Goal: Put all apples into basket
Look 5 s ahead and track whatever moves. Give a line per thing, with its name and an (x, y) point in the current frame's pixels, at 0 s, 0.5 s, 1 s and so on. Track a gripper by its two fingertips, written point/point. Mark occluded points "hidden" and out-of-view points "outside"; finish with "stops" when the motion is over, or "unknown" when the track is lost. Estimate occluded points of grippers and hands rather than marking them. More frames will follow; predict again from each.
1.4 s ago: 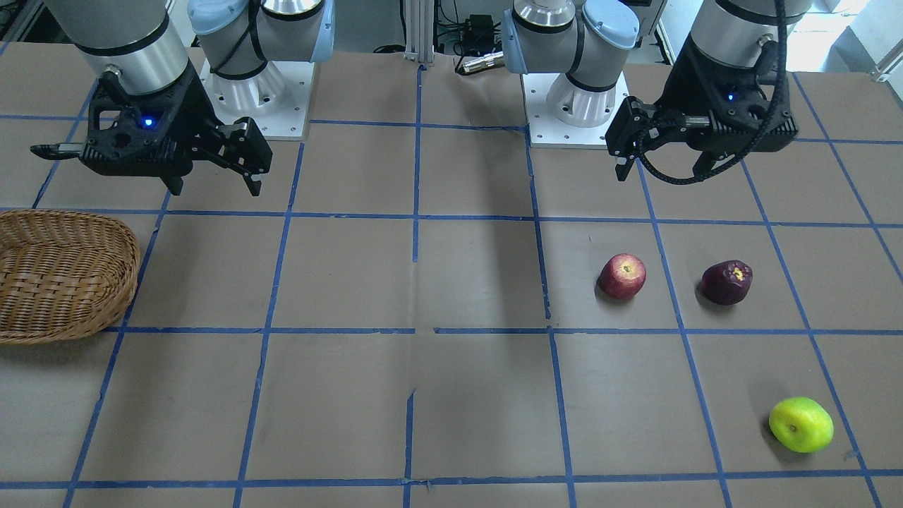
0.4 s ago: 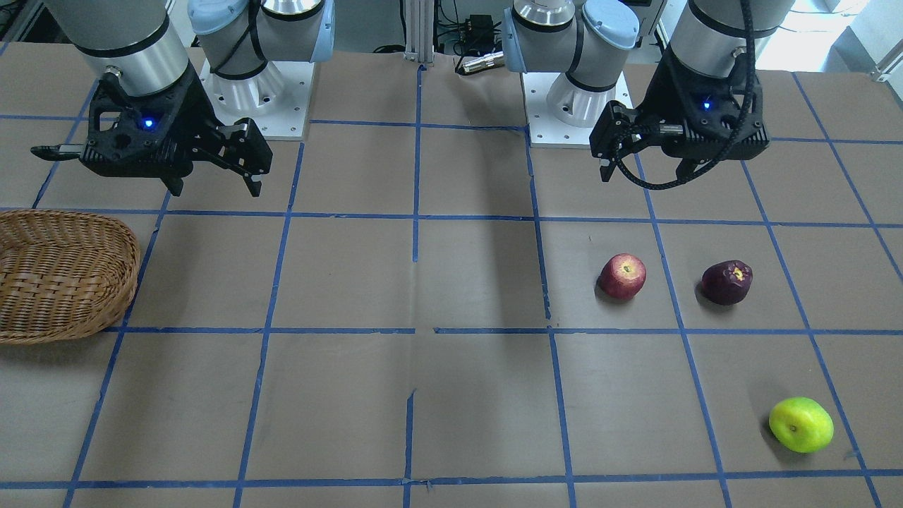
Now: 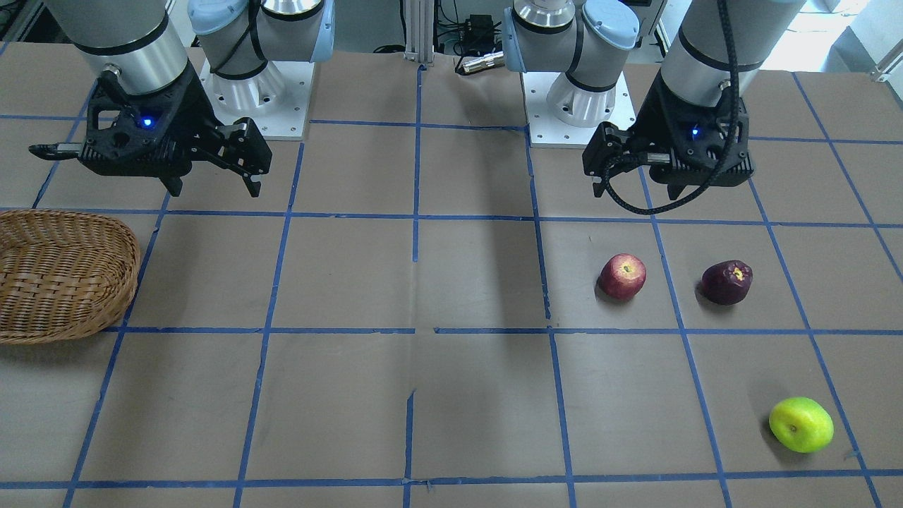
red apple: (622, 277) (622, 277) (622, 277) (622, 277) (623, 278) (624, 279) (555, 303) (482, 328) (451, 340) (419, 352) (415, 354)
robot's left gripper: (666, 195)/(598, 192) (644, 238)/(587, 236) (651, 253)/(599, 251) (653, 258)/(605, 258) (652, 271)/(606, 273) (641, 283)/(605, 284) (604, 297)/(566, 300) (492, 329)/(450, 330) (441, 344)/(394, 344) (487, 351)/(433, 351) (671, 322)/(615, 326)
robot's right gripper: (255, 192)/(183, 191) (255, 192)/(183, 191) (255, 192)/(183, 192) (255, 197)/(184, 196) (254, 204)/(182, 203) (254, 204)/(181, 204) (254, 204)/(181, 204) (254, 204)/(182, 204) (254, 203)/(182, 203) (264, 219)/(192, 219) (368, 298)/(304, 299)

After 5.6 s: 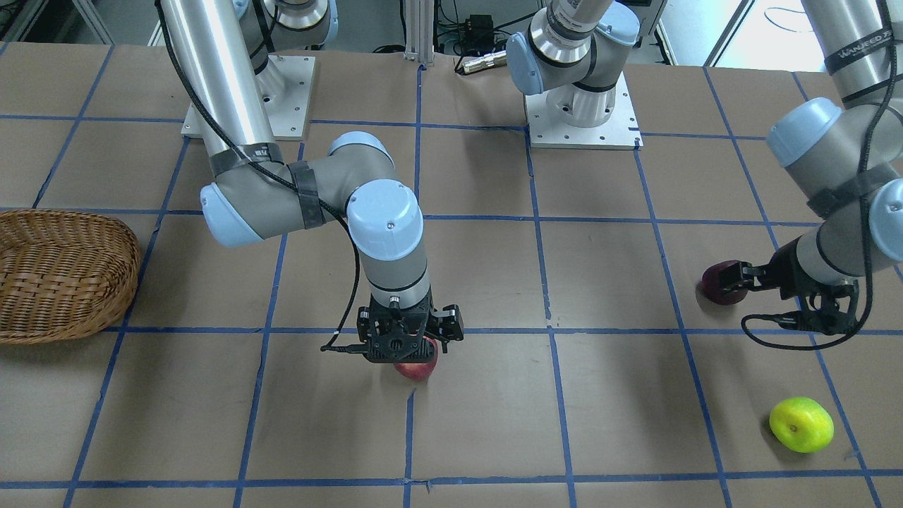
red apple: (415, 354) (415, 354) (275, 331) (112, 305) (32, 287) (13, 275) stops
dark purple apple: (725, 282) (725, 282) (694, 290) (658, 299) (572, 315) (449, 336) (425, 344) (418, 349) stops
robot's left gripper: (776, 294)/(721, 291) (761, 279)/(716, 274) (738, 285)/(699, 280) (729, 288)/(688, 283) (558, 312)/(513, 312) (461, 327)/(418, 330) (443, 335)/(395, 340) (555, 335)/(498, 340) (780, 354)/(720, 352) (865, 382)/(805, 373) (868, 392)/(814, 384)
robot's right gripper: (441, 347)/(387, 347) (432, 358)/(383, 359) (354, 365)/(306, 365) (156, 320)/(104, 323) (21, 275)/outside (7, 263)/outside (48, 259)/outside (212, 305)/(153, 305) (362, 349)/(306, 343) (433, 359)/(378, 354) (437, 362)/(386, 357)

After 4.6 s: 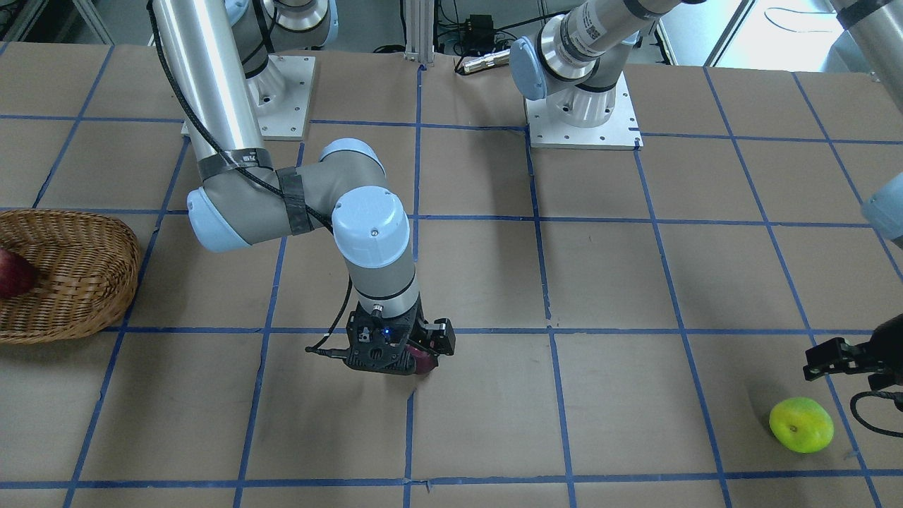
dark purple apple: (418, 349) (418, 349) (388, 342) (282, 321) (166, 299) (48, 277) (35, 276) stops
green apple: (800, 425) (800, 425) (801, 425) (805, 425) (783, 422) (757, 418) (614, 381) (451, 338) (427, 332) stops
robot's left gripper: (868, 384)/(808, 375) (864, 393)/(811, 385) (845, 402)/(798, 397) (827, 419)/(786, 417) (822, 430)/(785, 428) (786, 422)/(745, 417) (597, 357)/(555, 358) (456, 323)/(415, 323) (452, 325)/(405, 325) (546, 306)/(484, 303) (636, 214)/(567, 208)
robot's right gripper: (434, 360)/(380, 354) (438, 362)/(386, 357) (434, 359)/(392, 356) (329, 341)/(283, 338) (145, 299)/(96, 304) (62, 280)/(16, 286) (63, 277)/(5, 285) (94, 277)/(28, 281) (230, 294)/(170, 288) (341, 312)/(285, 300) (426, 333)/(372, 322)

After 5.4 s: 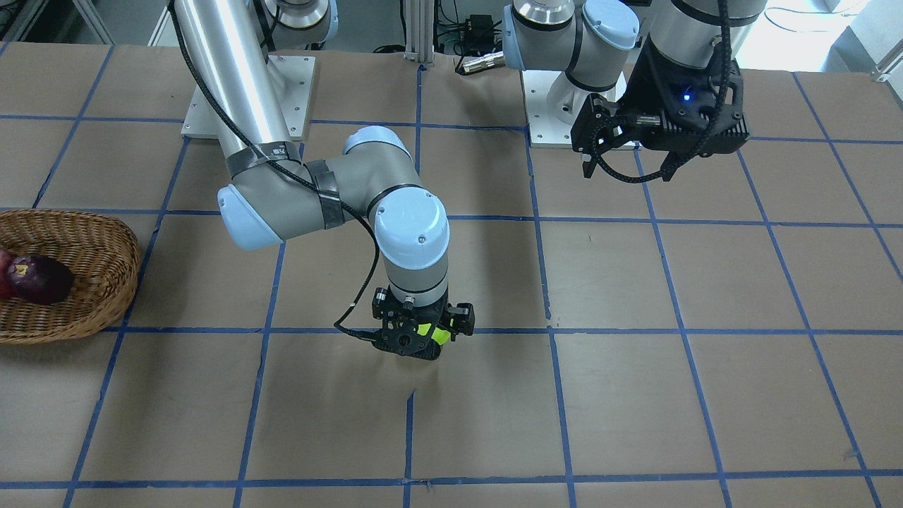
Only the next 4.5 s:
green apple: (427, 332) (427, 332) (368, 325) (287, 313) (134, 274) (92, 261) stops
robot's left gripper: (659, 177)/(588, 174) (685, 181)/(613, 180) (700, 186)/(630, 187) (697, 187)/(627, 188) stops
robot's right gripper: (451, 334)/(399, 324) (452, 334)/(402, 326) (438, 335)/(398, 331) (308, 325)/(262, 324) (153, 281)/(105, 282) (99, 274)/(52, 276) (90, 273)/(28, 275) (75, 226)/(7, 226) (192, 192)/(123, 182) (253, 197)/(180, 191)

